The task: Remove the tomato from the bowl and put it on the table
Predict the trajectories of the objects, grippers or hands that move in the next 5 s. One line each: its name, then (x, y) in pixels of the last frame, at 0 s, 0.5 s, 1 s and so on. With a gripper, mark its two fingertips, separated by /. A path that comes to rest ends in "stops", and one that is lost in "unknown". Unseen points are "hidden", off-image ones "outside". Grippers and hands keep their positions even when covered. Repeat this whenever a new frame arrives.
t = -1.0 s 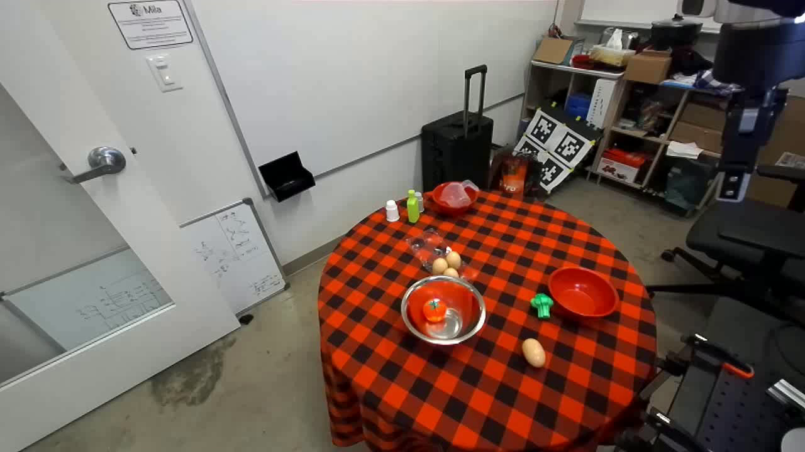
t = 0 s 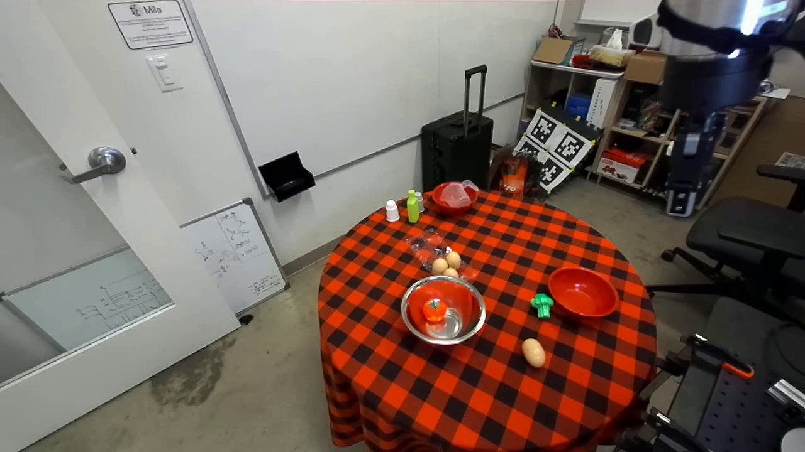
gripper: (686, 173)/(673, 209) (586, 221)/(574, 254) (516, 258)/(503, 288) (476, 279)/(462, 307) (453, 287)/(438, 313) (443, 291)/(428, 315) (443, 288)/(429, 313) (443, 292)/(430, 316) (445, 297)/(432, 321) (444, 308)/(436, 325) (443, 308)/(434, 324)

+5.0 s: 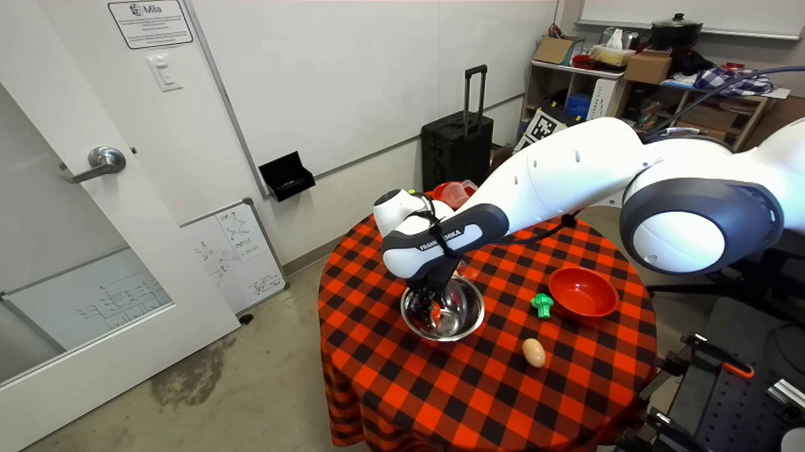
red tomato: (430, 310) (424, 294) (440, 297) (473, 329) (516, 369) (522, 380) (511, 377) (502, 374) stops
gripper: (443, 308)/(434, 324) (434, 294)/(425, 310) (451, 293)/(440, 310) (487, 330)/(473, 349) (531, 368)/(518, 389) (537, 379)/(524, 400) (523, 372)/(510, 392) (515, 372)/(501, 391) (515, 364)/(494, 391) (510, 354)/(489, 381) (514, 339)/(492, 368)

